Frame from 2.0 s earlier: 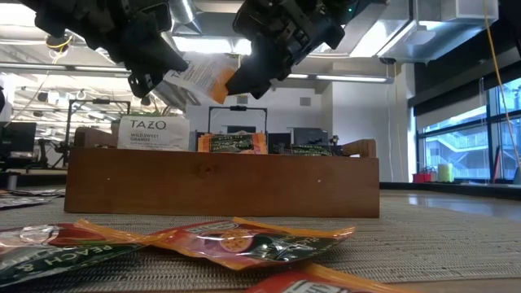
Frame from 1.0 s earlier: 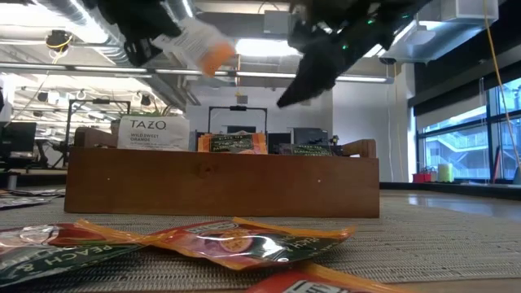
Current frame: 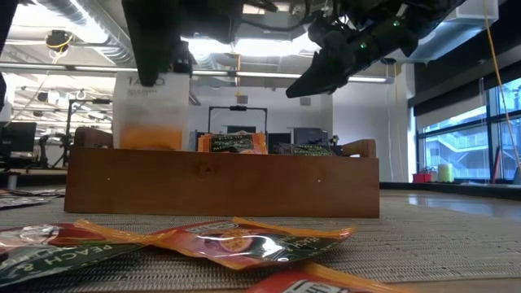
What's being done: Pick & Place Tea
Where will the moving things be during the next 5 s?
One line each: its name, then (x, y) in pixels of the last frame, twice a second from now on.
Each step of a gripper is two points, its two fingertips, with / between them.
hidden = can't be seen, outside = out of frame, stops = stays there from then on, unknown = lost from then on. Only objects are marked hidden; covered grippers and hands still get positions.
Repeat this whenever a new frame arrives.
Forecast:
white Tazo tea packet: (151, 115) (161, 129) (155, 142) (151, 153) (153, 162) (153, 164) (153, 164) (153, 164) (154, 164) (158, 164) (165, 164)
purple blackcurrant tea packet: (39, 193) (39, 193) (39, 193) (39, 193) (39, 193) (39, 193) (39, 193) (39, 193) (41, 194) (45, 194) (59, 195)
wooden tea box: (222, 181) (222, 181) (222, 181) (222, 181) (222, 181) (222, 181) (222, 181) (222, 181) (224, 181) (229, 181) (238, 182)
orange peach tea packet: (248, 243) (248, 243) (248, 243) (248, 243) (248, 243) (248, 243) (248, 243) (248, 243) (250, 243) (253, 243) (266, 243)
orange peach tea packet: (57, 251) (57, 251) (57, 251) (57, 251) (57, 251) (57, 251) (57, 251) (57, 251) (58, 250) (62, 250) (74, 252)
dark purple tea packet: (11, 202) (11, 202) (11, 202) (11, 202) (11, 202) (11, 202) (11, 202) (11, 202) (13, 202) (18, 203) (25, 203)
robot's left gripper: (146, 86)/(146, 86) (160, 106)/(160, 106) (152, 117)/(152, 117) (149, 115)/(148, 113) (144, 98)/(140, 93) (139, 88)/(138, 83) (60, 158)/(59, 156) (29, 193)/(29, 192) (34, 195)/(34, 194) (45, 194)/(45, 193) (56, 192)/(56, 190)
robot's right gripper: (287, 94)/(287, 95) (287, 94)/(287, 96) (287, 95)/(288, 96) (288, 96)/(288, 97) (291, 100)/(291, 101) (295, 106)/(295, 108) (293, 103)/(293, 104) (277, 72)/(277, 75) (258, 96)/(258, 98) (270, 177)/(269, 176) (278, 192)/(276, 191)

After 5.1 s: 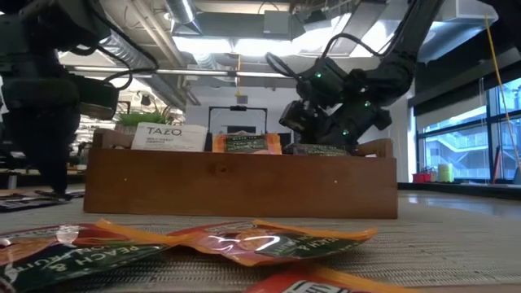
white Tazo tea packet: (167, 164) (155, 164) (155, 164) (155, 164) (159, 164) (165, 164) stops
purple blackcurrant tea packet: (62, 195) (73, 194) hidden hidden hidden hidden hidden hidden hidden hidden hidden
wooden tea box: (240, 182) (227, 181) (227, 181) (227, 181) (230, 181) stops
grey woven placemat: (270, 234) (263, 234) (263, 234) (263, 234) (262, 228) (260, 223) stops
orange peach tea packet: (269, 243) (261, 243) (261, 243) (261, 243) (265, 238) (269, 232) stops
orange peach tea packet: (77, 252) (67, 254) (67, 254) (67, 254) (78, 250) (91, 244) stops
dark purple tea packet: (26, 203) (14, 203) (14, 203) (14, 203) (20, 203) (28, 202) stops
robot's left gripper: (61, 190)/(61, 189) (72, 188)/(72, 187) (109, 192)/(110, 191) (147, 195)/(149, 194) (164, 174)/(165, 173) (148, 174)/(149, 174) (144, 191)/(145, 192) stops
robot's right gripper: (276, 198)/(274, 197) (264, 197)/(263, 197) (264, 197)/(263, 197) (264, 197)/(262, 196) (262, 194)/(261, 193) (260, 192)/(260, 192) (260, 191)/(260, 191) (238, 164)/(236, 163) (227, 154)/(216, 144) (207, 179)/(199, 161) (191, 185)/(182, 165)

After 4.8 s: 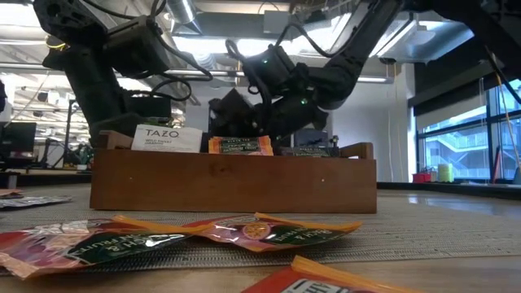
purple blackcurrant tea packet: hidden hidden hidden hidden (160, 131) (150, 102) (132, 69) (122, 56) (117, 53) (119, 49) (131, 51)
orange peach tea packet: (269, 232) (269, 232) (269, 232) (274, 228) (279, 225) stops
orange peach tea packet: (91, 244) (91, 244) (91, 244) (105, 240) (119, 235) stops
dark purple tea packet: (28, 202) (28, 202) (28, 202) (34, 201) (41, 200) stops
robot's left gripper: (142, 194)/(143, 195) (142, 194)/(143, 195) (142, 193)/(143, 194) (164, 133)/(165, 130) (164, 105)/(166, 98) (164, 91)/(162, 69) (142, 67)/(133, 36) (137, 63)/(126, 30) (126, 60)/(114, 26) (117, 50)/(113, 38) (116, 47)/(114, 43)
robot's right gripper: (196, 183)/(187, 164) (191, 187)/(181, 169) (188, 179)/(188, 178) (192, 157)/(192, 157) (186, 117)/(186, 116) (174, 85)/(174, 84) (159, 50)/(158, 49) (152, 40)/(151, 39) (154, 45)/(154, 44) (157, 50)/(157, 49) (182, 71)/(172, 48)

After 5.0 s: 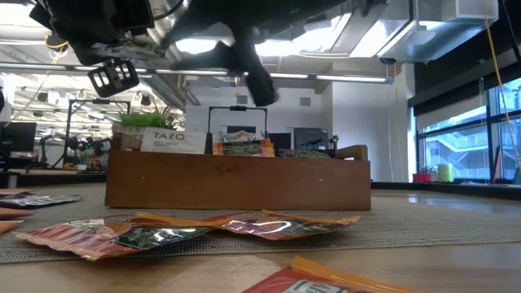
purple blackcurrant tea packet: (127, 50) (181, 55) (207, 38) (212, 29) (217, 20) (235, 26) (277, 62) (320, 116) (318, 138) (318, 162) (316, 173)
robot's left gripper: (116, 47)/(114, 43) (171, 58)/(170, 56) (202, 45)/(202, 44) (215, 31)/(214, 30) (215, 21)/(215, 20) (215, 26)/(214, 24) (202, 72)/(200, 66) (195, 83)/(193, 75) (194, 85)/(191, 77) (185, 91)/(181, 82) (184, 92)/(181, 84)
robot's right gripper: (176, 68)/(167, 45) (245, 58)/(238, 54) (239, 6)/(239, 15) (239, 10)/(237, 23) (235, 7)/(234, 13) (238, 16)/(238, 16) (305, 53)/(304, 53) (329, 102)/(329, 103) (327, 114)/(326, 115) (331, 153)/(330, 154) (331, 142)/(324, 146)

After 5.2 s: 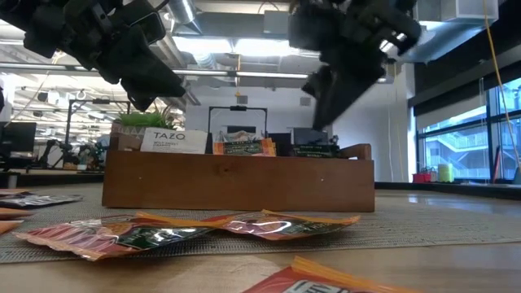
orange peach tea packet: (279, 225) (279, 225) (279, 225) (279, 225) (279, 225) (279, 225) (279, 225) (279, 225) (259, 223) (218, 221) (202, 221)
orange peach tea packet: (119, 235) (119, 235) (119, 235) (119, 235) (119, 235) (119, 235) (119, 235) (119, 235) (102, 230) (69, 222) (55, 221)
dark purple tea packet: (41, 200) (41, 200) (41, 200) (41, 200) (41, 200) (40, 200) (38, 200) (37, 200) (43, 197) (51, 193) (52, 193)
robot's left gripper: (184, 92)/(181, 84) (139, 118)/(135, 107) (94, 108)/(91, 97) (16, 138)/(14, 128) outside (16, 154)/(12, 147) (32, 165)/(29, 160) (31, 206)/(34, 207) (46, 199)/(51, 200) (75, 194)/(80, 196) (82, 194)/(86, 195)
robot's right gripper: (327, 121)/(318, 127) (290, 106)/(283, 110) (270, 98)/(265, 101) (269, 95)/(265, 99) (259, 58)/(251, 66) (228, 18)/(221, 23) (250, 64)/(250, 66) (363, 135)/(356, 135) (368, 196)/(361, 193) (399, 212)/(389, 209) (349, 69)/(339, 78)

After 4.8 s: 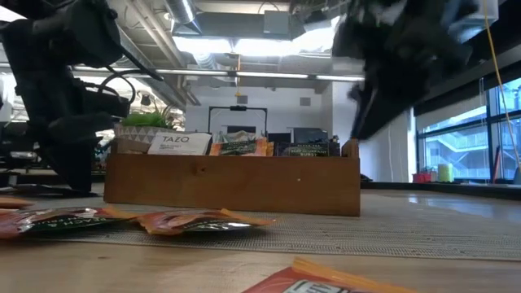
red and orange tea packet: (322, 288) (322, 288) (322, 288) (322, 288) (322, 288) (322, 288) (322, 288) (327, 288) (341, 287) (355, 287) (384, 146)
robot's left gripper: (82, 194)/(86, 195) (83, 194)/(87, 195) (83, 193)/(86, 195) (86, 188)/(88, 189) (147, 111)/(145, 103) (195, 128)/(188, 115) (233, 230)/(222, 222) outside outside outside (264, 172)/(244, 121)
robot's right gripper: (364, 141)/(356, 144) (351, 80)/(336, 92) (341, 147)/(335, 142) (331, 104)/(327, 102) (323, 81)/(311, 84) (451, 22)/(388, 48) outside outside/(508, 273) outside outside outside

